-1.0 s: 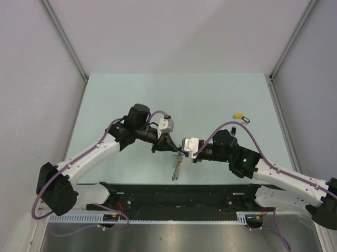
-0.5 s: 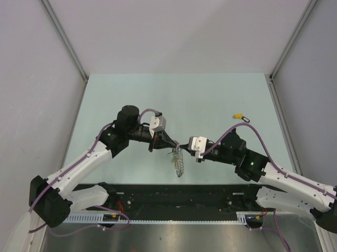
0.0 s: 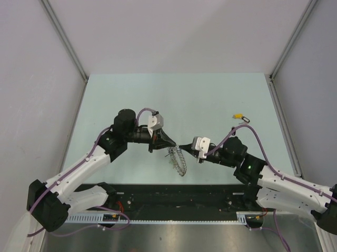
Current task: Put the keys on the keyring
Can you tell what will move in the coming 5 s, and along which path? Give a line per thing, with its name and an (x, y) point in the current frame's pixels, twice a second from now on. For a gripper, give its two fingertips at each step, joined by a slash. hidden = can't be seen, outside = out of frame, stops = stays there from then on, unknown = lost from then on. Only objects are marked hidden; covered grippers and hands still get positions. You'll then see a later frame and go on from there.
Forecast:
large metal keyring disc with keys: (177, 160) (179, 163) (179, 162) (178, 162) (178, 164) (178, 166) (179, 162) (180, 155) (180, 128) (182, 127) (188, 140)
robot's left gripper: (175, 144)/(175, 144) (174, 136)/(174, 136) (173, 136)/(174, 146) (175, 143)/(174, 152) (179, 149)/(178, 156) (180, 153)/(180, 153) (180, 149)/(180, 149) (175, 133)/(177, 140) (133, 109)/(149, 115) (112, 116)/(132, 118) (102, 129)/(121, 129)
robot's right gripper: (179, 146)/(179, 146) (181, 151)/(181, 151) (181, 147)/(181, 147) (178, 151)/(178, 151) (178, 152)/(178, 152) (178, 150)/(178, 150) (183, 149)/(183, 149) (183, 140)/(183, 140) (184, 111)/(184, 111) (192, 136)/(192, 136) (196, 142)/(207, 136)

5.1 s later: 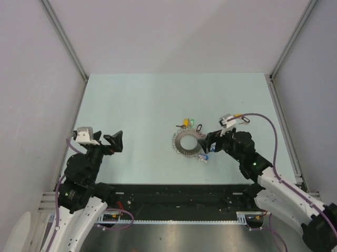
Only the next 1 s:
robot's left gripper: (102, 131)/(121, 130) (96, 135)/(116, 134) (93, 136)/(113, 133)
robot's right gripper: (198, 140)/(212, 133) (239, 127)/(260, 125) (251, 132)/(274, 131)

